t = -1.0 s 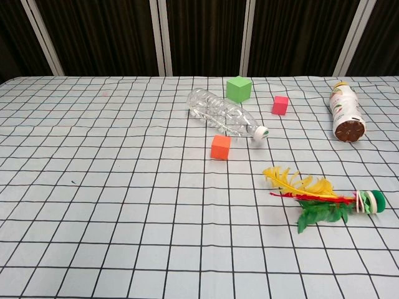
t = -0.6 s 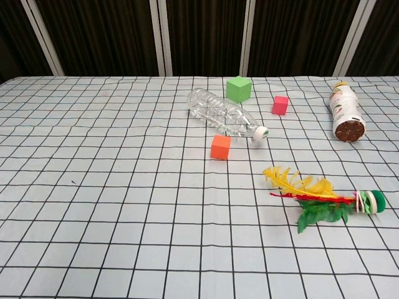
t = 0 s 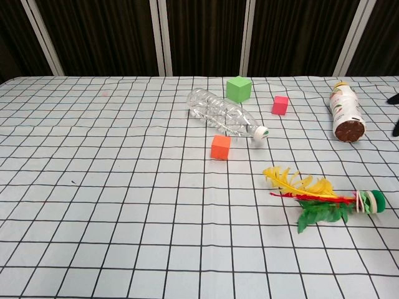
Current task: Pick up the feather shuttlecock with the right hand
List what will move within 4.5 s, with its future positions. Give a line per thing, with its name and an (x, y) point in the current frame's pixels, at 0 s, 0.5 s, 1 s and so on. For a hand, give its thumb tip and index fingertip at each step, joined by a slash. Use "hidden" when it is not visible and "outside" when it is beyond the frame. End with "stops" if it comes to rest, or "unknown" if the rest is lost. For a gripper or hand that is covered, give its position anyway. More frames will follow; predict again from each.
colorful feather shuttlecock: (325, 198) (325, 198) (325, 198) (325, 198) (325, 198) (323, 201) (321, 181) (343, 155) (349, 155) (366, 157)
right robot hand: (398, 157)/(394, 136) (299, 190)/(293, 172) (275, 196)/(274, 184) (271, 196)/(272, 187) (275, 198)/(276, 189) (275, 196)/(277, 192) (291, 156)/(294, 151) (343, 108)/(347, 103) (355, 108)/(359, 104) outside

